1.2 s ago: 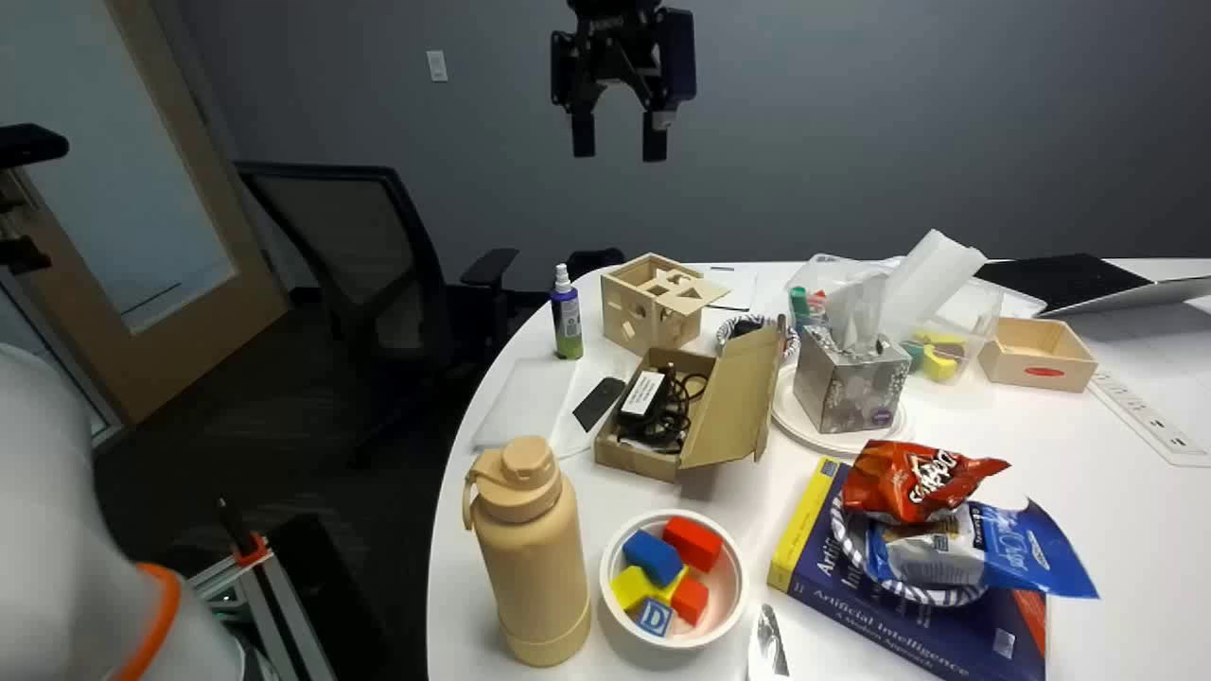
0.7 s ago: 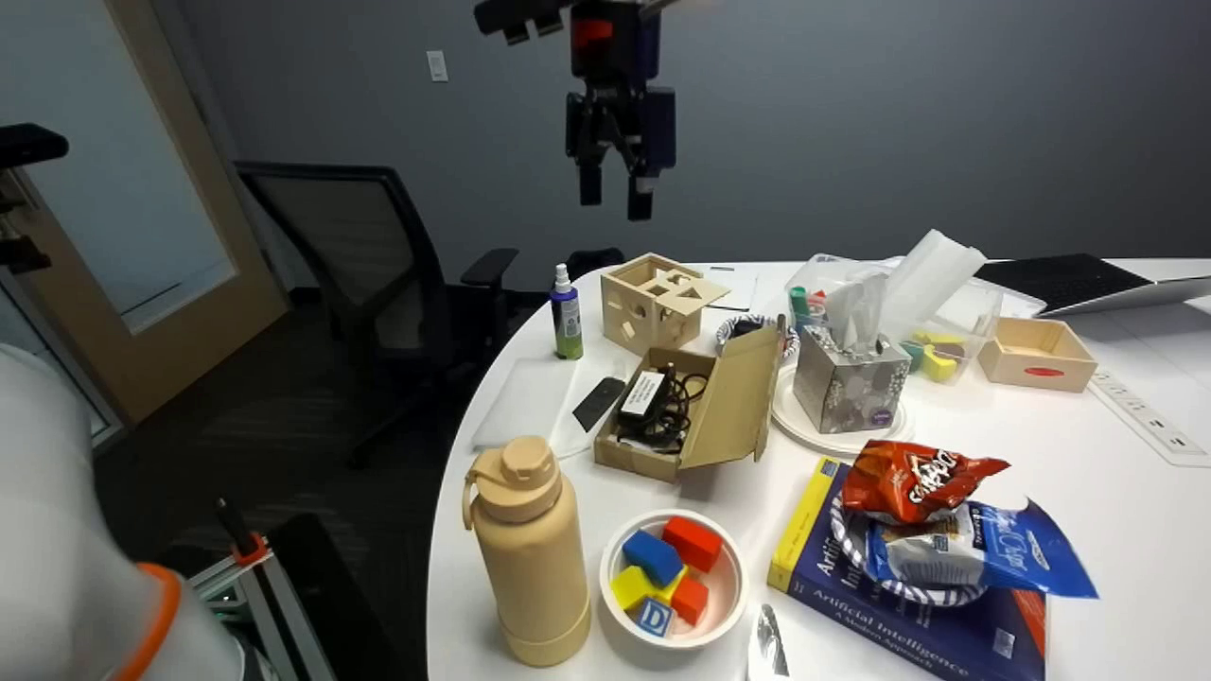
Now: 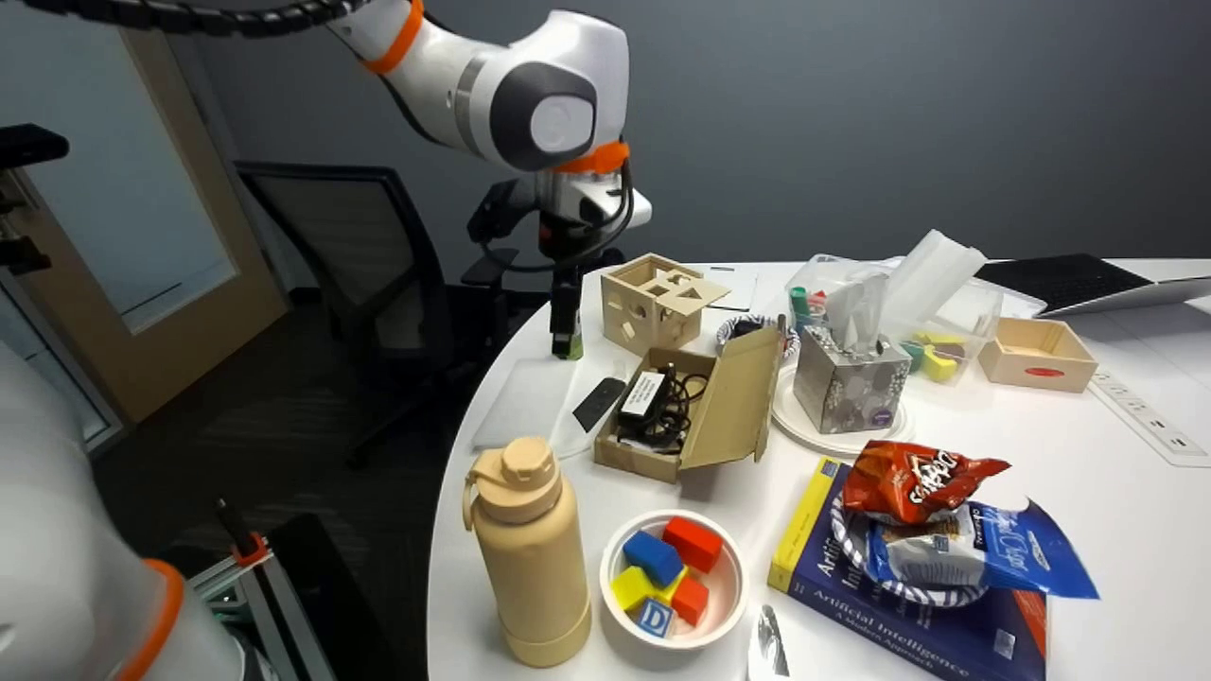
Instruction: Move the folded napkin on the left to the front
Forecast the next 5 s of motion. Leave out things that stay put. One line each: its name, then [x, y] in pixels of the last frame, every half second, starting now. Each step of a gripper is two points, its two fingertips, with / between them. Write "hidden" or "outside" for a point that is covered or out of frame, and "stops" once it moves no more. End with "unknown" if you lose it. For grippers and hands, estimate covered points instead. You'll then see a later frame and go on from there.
white folded napkin: [536, 407] [536, 407] [536, 407] [536, 407] [535, 409] [532, 416] [531, 425] [529, 435] [521, 461] [514, 485] hidden
gripper: [564, 352]/[567, 317] [529, 426]/[554, 384] [502, 455]/[532, 413] [514, 481]/[546, 438] [526, 482]/[547, 452] [535, 471]/[538, 466] [544, 461]/[544, 461] [542, 473]/[542, 473] [524, 471]/[524, 471] [500, 475]/[500, 475] [504, 499]/[504, 499]

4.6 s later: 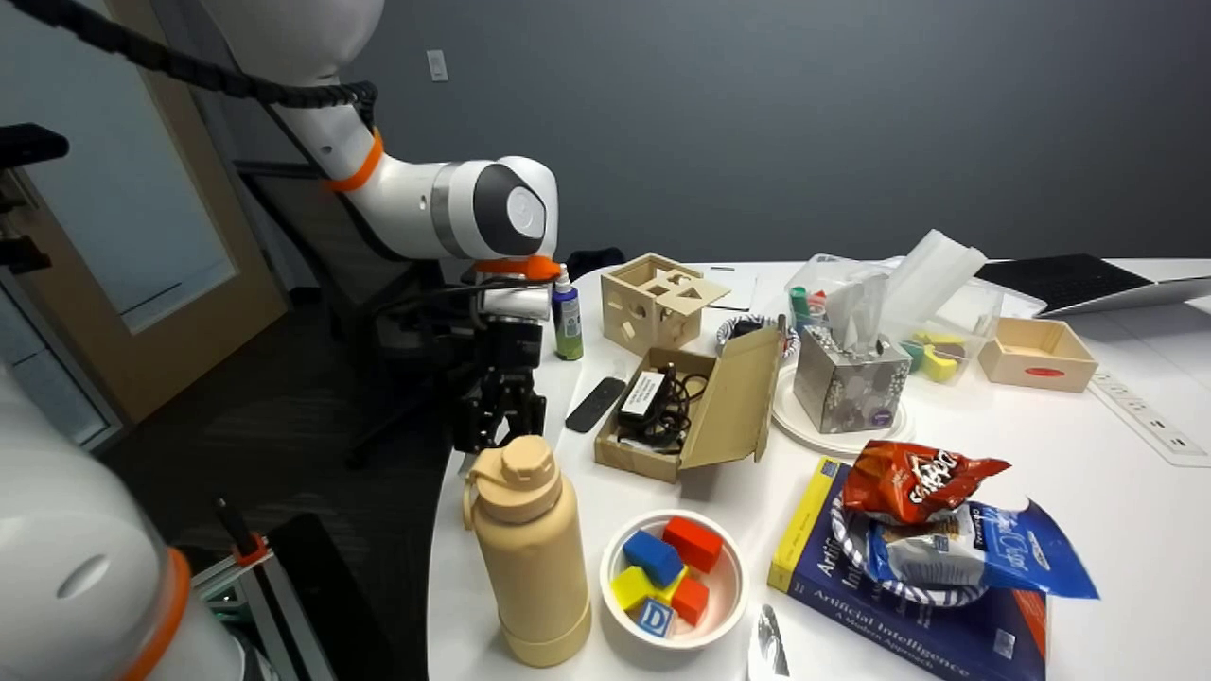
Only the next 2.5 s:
white folded napkin: [513, 488] hidden [513, 550] [501, 575] [496, 590] [496, 592]
gripper: [499, 477]/[499, 477] [507, 506]/[507, 506] [516, 522]/[516, 522] [511, 512]/[540, 510] [522, 469]/[566, 459] [538, 399]/[577, 383]

